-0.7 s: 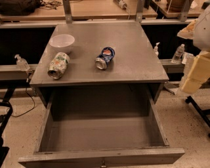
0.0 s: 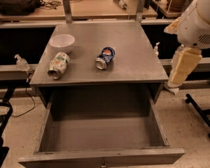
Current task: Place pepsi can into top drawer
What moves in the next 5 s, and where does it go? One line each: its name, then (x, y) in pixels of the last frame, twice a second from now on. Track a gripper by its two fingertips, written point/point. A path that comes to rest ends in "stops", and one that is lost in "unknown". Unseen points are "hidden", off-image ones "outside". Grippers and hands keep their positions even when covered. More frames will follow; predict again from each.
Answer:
robot gripper with yellow fingers: (164, 31)/(171, 86) (134, 29)/(151, 74) (103, 27)/(132, 62) (101, 29)/(132, 62) (96, 34)/(129, 61) (94, 48)/(119, 62) (94, 57)/(111, 64) (94, 57)/(111, 64) (93, 56)/(109, 64) (92, 55)/(109, 64) (94, 56)/(111, 64)

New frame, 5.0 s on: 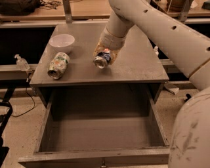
blue pepsi can: (104, 56) (96, 60) (91, 78) (94, 107) (100, 129) (100, 131) (104, 129) (107, 126) (109, 124) (110, 125) (111, 126)
robot gripper with yellow fingers: (94, 56)/(111, 64) (84, 61)/(103, 67) (80, 82)/(100, 84) (83, 112)/(104, 111) (90, 135)/(110, 133) (90, 137)/(110, 135) (94, 134)/(113, 133) (99, 130)/(117, 130) (101, 127)/(118, 127) (99, 126)/(121, 128) (92, 122)/(127, 129)

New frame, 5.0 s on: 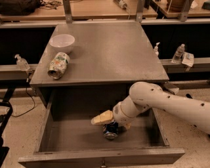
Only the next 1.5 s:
robot gripper with yellow fingers: (92, 122)/(127, 129) (91, 119)/(129, 125) (91, 116)/(130, 121) (91, 114)/(131, 119)

